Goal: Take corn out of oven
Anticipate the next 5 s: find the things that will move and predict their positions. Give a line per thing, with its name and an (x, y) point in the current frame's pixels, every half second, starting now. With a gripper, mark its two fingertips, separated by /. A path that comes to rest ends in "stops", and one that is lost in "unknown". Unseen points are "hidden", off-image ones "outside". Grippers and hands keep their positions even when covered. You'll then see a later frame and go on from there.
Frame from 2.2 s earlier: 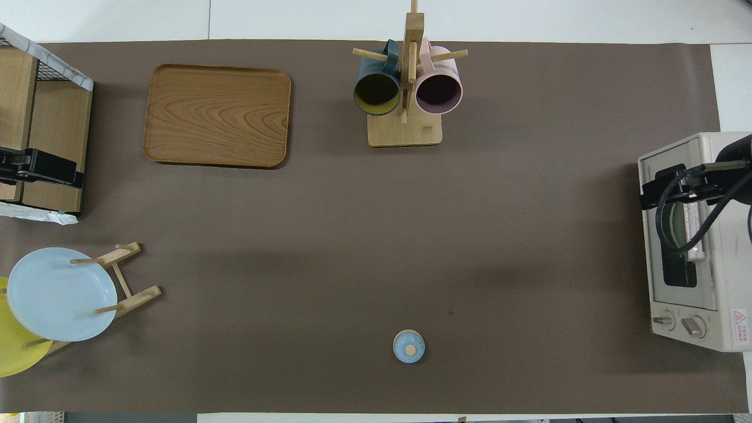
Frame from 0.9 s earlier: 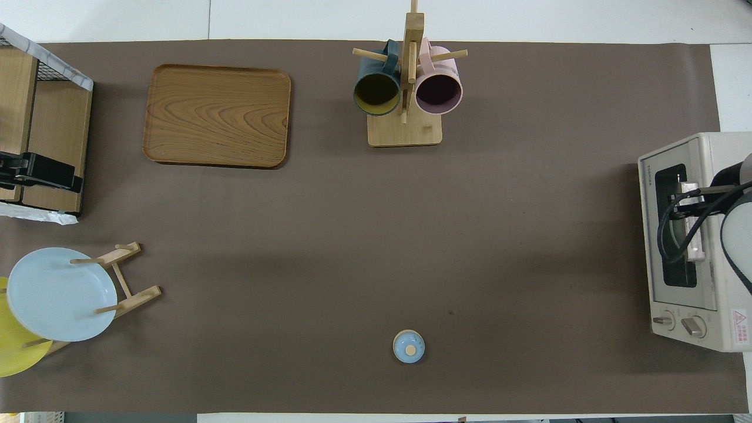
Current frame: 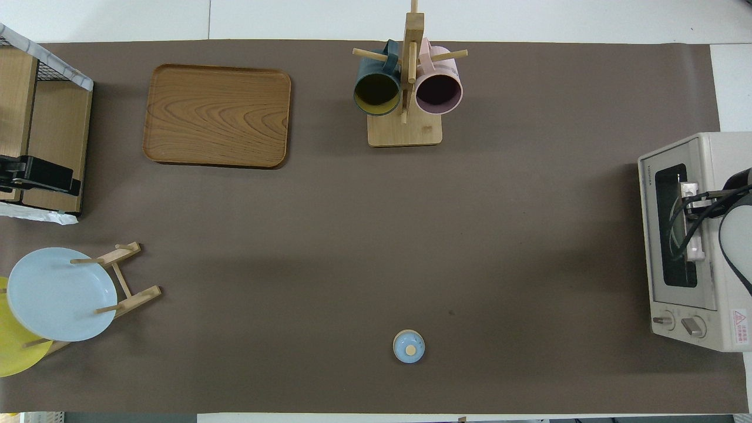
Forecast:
toaster oven door: (678, 223) (675, 223) (644, 226) (623, 228) (614, 230) stops
light green plate: hidden hidden hidden hidden hidden hidden hidden hidden (666, 224) (655, 218) (625, 200)
yellow corn cob: hidden hidden hidden hidden hidden hidden hidden hidden (657, 227) (644, 224) (611, 211)
robot's left gripper: (70, 186)/(7, 184) (70, 186)/(6, 184) (69, 186)/(6, 184) (69, 186)/(6, 184) (69, 185)/(5, 182) (69, 176)/(5, 174) (71, 173)/(7, 170) (73, 171)/(9, 168) (74, 171)/(10, 168) (76, 172)/(12, 168) (83, 173)/(20, 168)
robot's right gripper: (693, 216)/(692, 216) (682, 215)/(681, 215) (618, 217)/(618, 217) (581, 217)/(581, 217) (566, 219)/(566, 219) (565, 216)/(563, 216) (577, 211)/(564, 211) (626, 223)/(603, 222) (632, 228)/(611, 227) (620, 229)/(618, 229) (550, 206)/(549, 206)

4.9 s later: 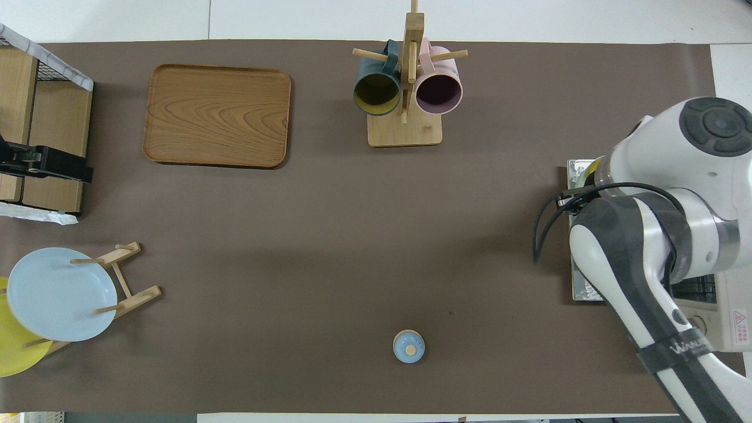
toaster oven door: (611, 230) (611, 230) (611, 230) (611, 230) (611, 230) (611, 230) (618, 229) (635, 227) (665, 224) (678, 223) (678, 223)
light green plate: (625, 200) (552, 209) (429, 226) hidden (405, 229) stops
yellow corn cob: (611, 211) (548, 219) (442, 231) (420, 233) (419, 233) (419, 233) (419, 233) (419, 233) (419, 233) (410, 226) (359, 195)
robot's left gripper: (83, 173)/(20, 168) (84, 174)/(21, 170) (86, 181)/(24, 177) (91, 190)/(29, 186) (151, 204)/(92, 196) (304, 229)/(250, 225) (405, 225)/(358, 228) (427, 210)/(384, 212) (434, 219)/(392, 220) (427, 220)/(396, 221) (374, 180)/(350, 184)
robot's right gripper: (578, 212)/(577, 212) (440, 220)/(439, 220) (366, 230)/(365, 229) (369, 216)/(352, 212) (477, 196)/(477, 196) (535, 220)/(534, 220) (560, 222)/(559, 222) (583, 221)/(582, 221) (676, 215)/(676, 215) (703, 221)/(702, 221) (703, 212)/(680, 216)

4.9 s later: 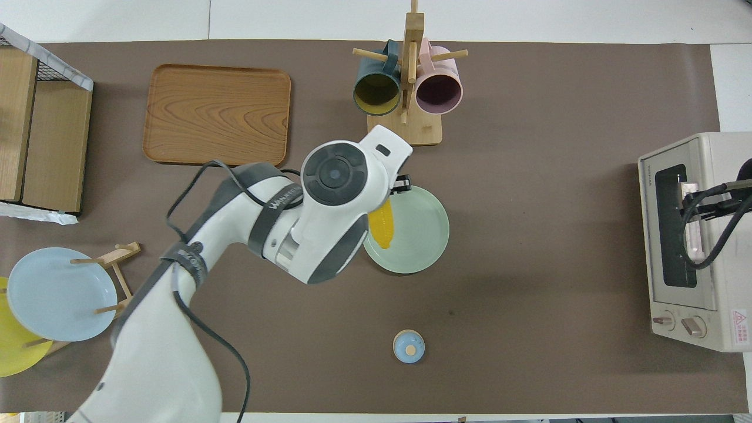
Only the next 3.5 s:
yellow corn cob: (378, 203) (255, 149) (227, 119) (219, 105) (224, 105) (239, 105) stops
robot's left gripper: (391, 189)/(367, 193) (261, 133)/(237, 138) (227, 97)/(205, 101) (226, 93)/(205, 94) (218, 93)/(175, 95) (149, 114)/(93, 117) (63, 177)/outside (75, 202)/(8, 203)
robot's right gripper: (705, 213)/(688, 216) (714, 201)/(654, 212) (710, 199)/(648, 207) (713, 196)/(650, 205) (721, 194)/(657, 202) stops

